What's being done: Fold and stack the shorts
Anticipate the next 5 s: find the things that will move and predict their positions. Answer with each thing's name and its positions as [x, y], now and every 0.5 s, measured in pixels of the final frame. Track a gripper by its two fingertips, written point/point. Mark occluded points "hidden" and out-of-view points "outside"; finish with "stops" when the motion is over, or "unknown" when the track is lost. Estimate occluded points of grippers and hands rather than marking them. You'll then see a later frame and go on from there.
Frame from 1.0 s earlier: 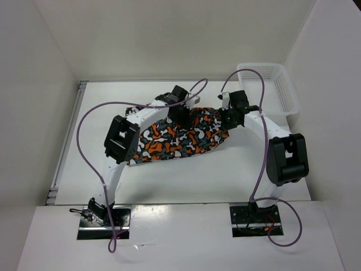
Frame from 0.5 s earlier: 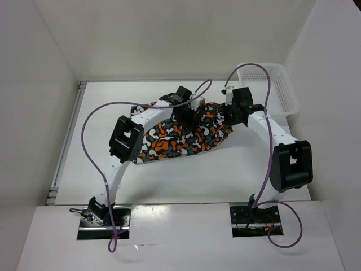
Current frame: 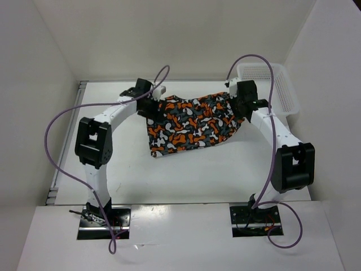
orange camouflage shorts: [191, 123] [190, 121] [187, 120] [182, 121] [181, 121] [180, 122] [177, 125] [174, 128] stops
robot's left gripper: [151, 117]/[164, 122] [160, 125]/[164, 127] [162, 126]/[165, 127] [154, 124]/[159, 125] [138, 121]/[149, 122] [162, 110]/[173, 115] [156, 119]/[167, 123] [152, 109]/[164, 114] [162, 137]/[172, 143] [157, 146]/[167, 153] [154, 144]/[165, 152]
robot's right gripper: [237, 111]/[237, 111] [227, 101]/[227, 101] [180, 112]/[180, 112] [165, 125]/[167, 123] [151, 125]/[157, 116] [198, 133]/[201, 130] [195, 151]/[195, 151] [183, 122]/[184, 121] [183, 111]/[183, 111] [185, 107]/[185, 107] [185, 109]/[192, 107]

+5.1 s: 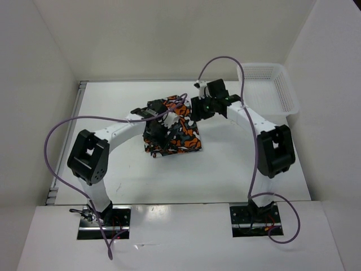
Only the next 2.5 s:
robot's left gripper: [155, 143]/[166, 150] [143, 144]/[155, 149] [142, 149]/[154, 155] [137, 152]/[150, 158] [103, 122]/[120, 123] [73, 129]/[93, 126]
robot's right gripper: [191, 120]/[198, 117] [195, 148]/[201, 147] [197, 151]/[197, 151] [195, 159]/[204, 155] [227, 103]/[246, 94] [253, 120]/[276, 116]

